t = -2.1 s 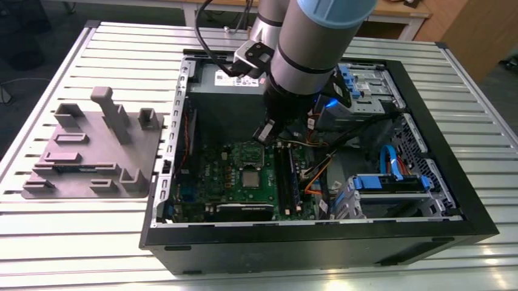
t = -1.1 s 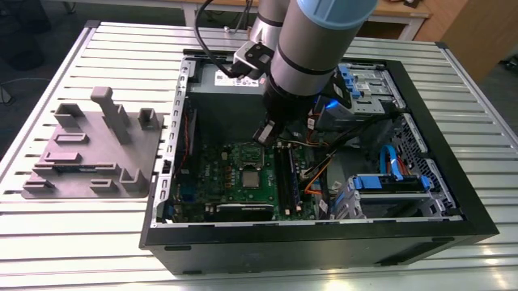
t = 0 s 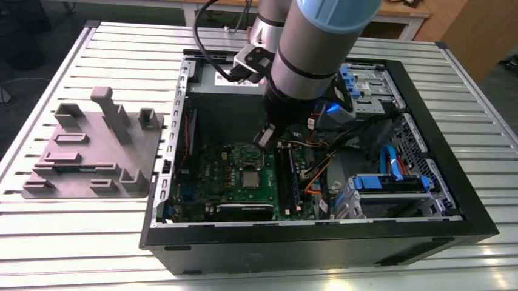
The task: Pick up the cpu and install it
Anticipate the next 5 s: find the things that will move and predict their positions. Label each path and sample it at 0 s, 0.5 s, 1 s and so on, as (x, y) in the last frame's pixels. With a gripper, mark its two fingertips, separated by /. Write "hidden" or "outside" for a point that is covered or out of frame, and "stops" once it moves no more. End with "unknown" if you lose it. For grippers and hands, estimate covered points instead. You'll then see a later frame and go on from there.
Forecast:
metal CPU socket load plate: (250, 156) (250, 158) (250, 164) (251, 179) stops

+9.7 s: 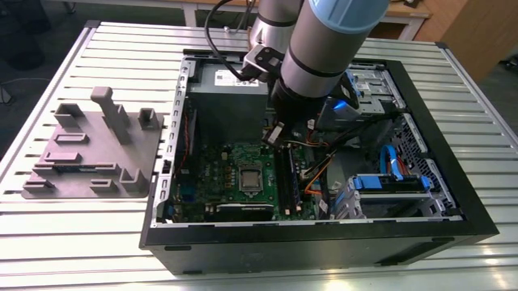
gripper: (277, 142)/(277, 142) (276, 141)/(276, 141) (274, 142)/(274, 142) (273, 145)/(273, 145) (273, 146)/(273, 147) (273, 147)/(273, 147) (273, 147)/(273, 147) (272, 147)/(272, 148) (271, 149)/(271, 149) (271, 151)/(271, 151) (271, 154)/(271, 154)

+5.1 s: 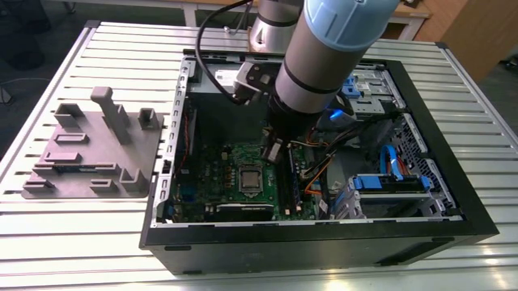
thin metal socket lever: (264, 162) (264, 163) (264, 164) (264, 165) (265, 167) (265, 169) (265, 170) stops
gripper: (271, 154)/(271, 154) (270, 155)/(270, 156) (270, 157)/(270, 157) (270, 160)/(269, 160) (270, 162)/(270, 163) (269, 165)/(269, 165) (270, 166)/(270, 166) (271, 168)/(271, 168) (271, 169)/(270, 169) (270, 172)/(270, 172) (269, 174)/(269, 174)

